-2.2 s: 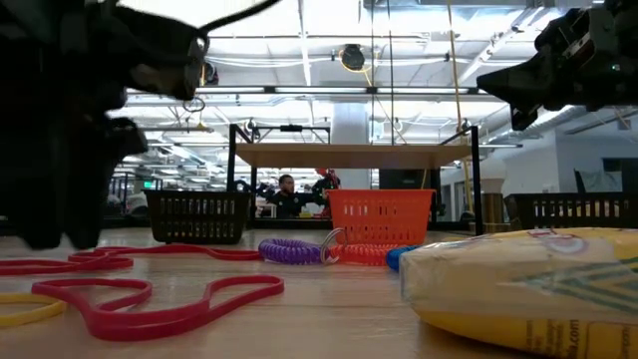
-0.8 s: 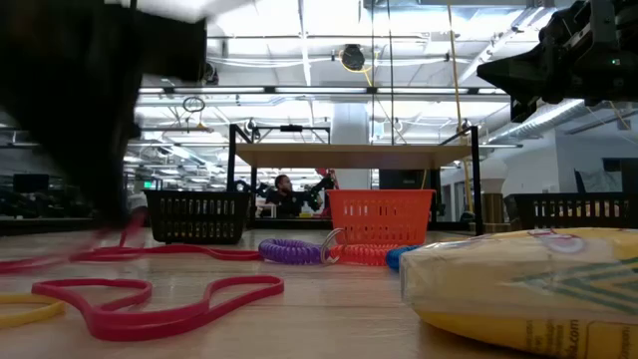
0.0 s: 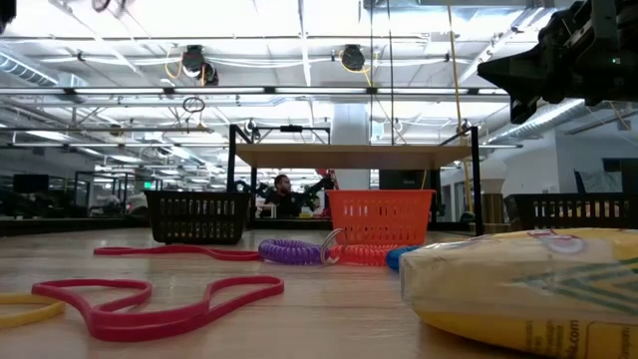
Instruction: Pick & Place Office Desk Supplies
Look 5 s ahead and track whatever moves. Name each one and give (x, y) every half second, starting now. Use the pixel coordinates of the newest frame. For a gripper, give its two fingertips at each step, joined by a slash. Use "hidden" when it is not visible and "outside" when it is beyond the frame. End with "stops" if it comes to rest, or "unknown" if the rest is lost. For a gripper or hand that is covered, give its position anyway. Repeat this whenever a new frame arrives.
red rubber band: (112, 4) (113, 14) (138, 38) (160, 59) (179, 80) (206, 174) hidden hidden hidden hidden hidden
robot's left gripper: outside outside (128, 10)/(128, 10) (134, 18)/(134, 18) (179, 55)/(179, 55) (214, 152)/(214, 152) (213, 193)/(213, 193) (211, 183)/(216, 171) (194, 61)/(192, 48) (177, 105)/(177, 104) (169, 121)/(169, 121)

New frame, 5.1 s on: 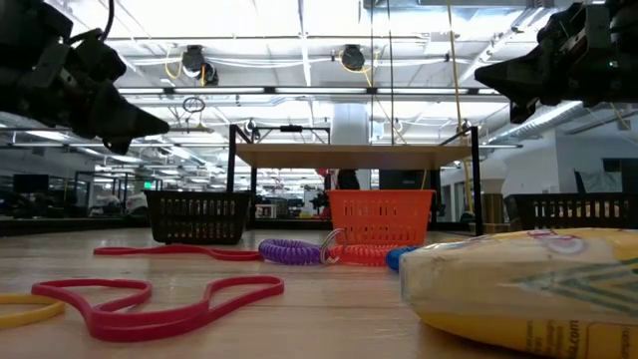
yellow crayon box: (546, 255) (546, 255) (546, 255) (546, 255) (546, 255) (546, 255) (546, 255) (546, 255) (546, 255) (542, 254) (532, 253)
robot's left gripper: (168, 127)/(168, 127) (163, 124)/(162, 124) (160, 123)/(160, 123) (162, 119)/(162, 119) (165, 117)/(164, 115) (171, 83)/(169, 81) (177, 93)/(176, 92) (177, 93)/(176, 92) (175, 104)/(174, 102) (170, 127)/(169, 125) (169, 131)/(168, 130)
robot's right gripper: (481, 80)/(481, 80) (480, 68)/(480, 68) (477, 78)/(477, 78) (477, 87)/(477, 87) (480, 51)/(480, 52) (458, 28)/(458, 28) (443, 46)/(443, 46) (446, 44)/(446, 44) (532, 24)/(528, 31) (584, 78)/(568, 141) (604, 180)/(583, 210)

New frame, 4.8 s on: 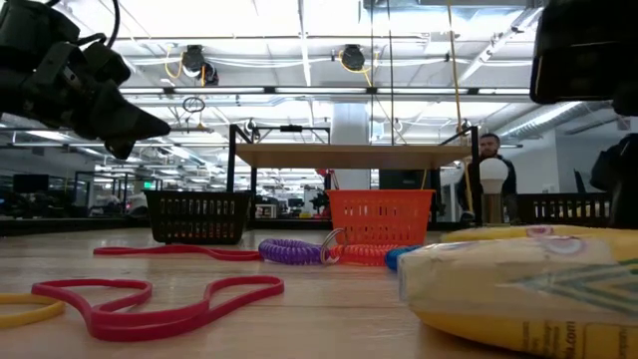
yellow-orange coil keychain: hidden hidden hidden hidden hidden hidden hidden (423, 69) (465, 11) (485, 66) (401, 95)
blue coil keychain: (416, 259) (408, 261) (401, 262) stops
yellow crayon box: (536, 251) (526, 256) (518, 256) stops
robot's right gripper: (596, 154)/(580, 197) (606, 184)/(582, 206) outside/(521, 62) (477, 145)/(466, 149) (477, 190)/(467, 188) (479, 208)/(470, 205) (474, 215)/(473, 215) (413, 5)/(413, 6) outside (494, 27)/(494, 27) (431, 15)/(431, 15)

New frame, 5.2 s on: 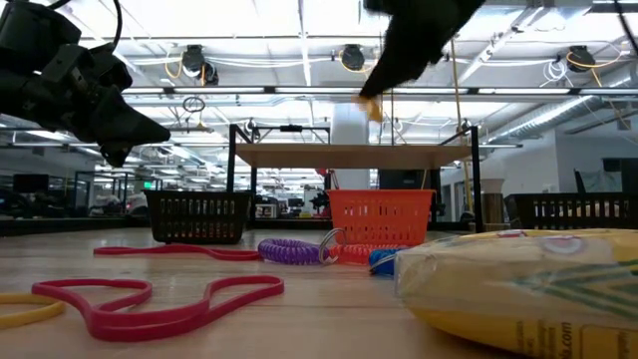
yellow-orange coil keychain: (367, 107) (366, 177) hidden hidden hidden hidden hidden hidden hidden hidden hidden
robot's left gripper: (169, 136)/(169, 135) (169, 136)/(168, 135) (168, 136)/(168, 135) (165, 136)/(164, 134) (161, 143)/(160, 141) (166, 120)/(165, 119) (166, 127)/(165, 125) (164, 133)/(163, 132) (161, 140)/(160, 139) stops
robot's right gripper: (384, 64)/(384, 64) (369, 139)/(369, 139) (370, 117)/(372, 125) outside outside (503, 15)/(503, 15) (498, 48)/(497, 48) (496, 53)/(496, 54) (461, 23)/(461, 23) (545, 34)/(541, 42) (602, 78)/(578, 137)

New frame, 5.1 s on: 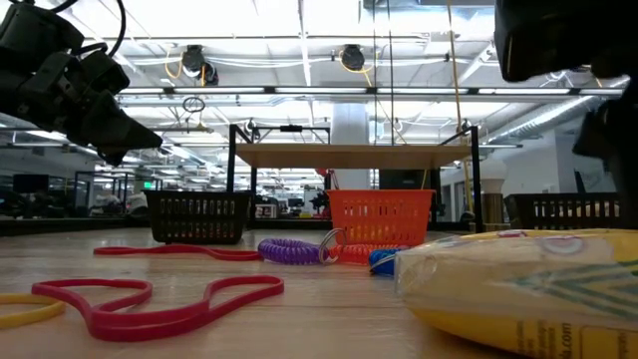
yellow crayon box: hidden hidden hidden hidden hidden (524, 5) (519, 4) (505, 24) (560, 153) (590, 195) hidden
yellow crayon box: (518, 256) (512, 257) (505, 258) (498, 259) stops
robot's right gripper: (628, 112)/(597, 165) outside/(607, 212) outside outside outside outside outside (514, 9)/(511, 17) (568, 130)/(569, 132) (590, 169)/(592, 169) (541, 117)/(542, 132)

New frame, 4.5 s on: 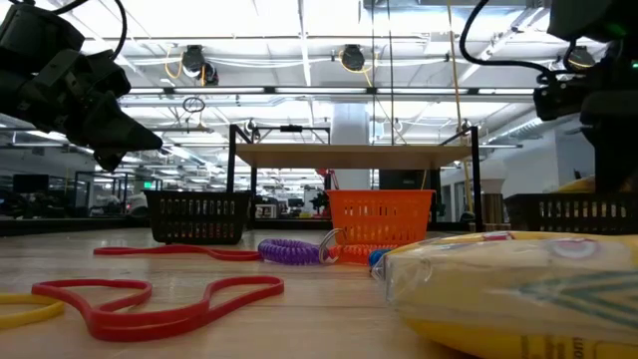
robot's left gripper: (161, 145)/(160, 143) (161, 144)/(160, 143) (161, 144)/(160, 143) (161, 144)/(160, 143) (161, 144)/(160, 143) (167, 146)/(167, 145) (163, 150)/(163, 150) (195, 62)/(195, 62) (198, 149)/(188, 142) (180, 219)/(158, 222) (167, 264)/(151, 275)
robot's right gripper: (590, 169)/(592, 169) (541, 117)/(542, 132) outside (510, 38)/(510, 38) (507, 64)/(507, 64) (506, 72)/(506, 72) (504, 70)/(504, 70) (501, 84)/(501, 84) (501, 77)/(501, 77) (499, 79)/(499, 79) (498, 94)/(498, 94)

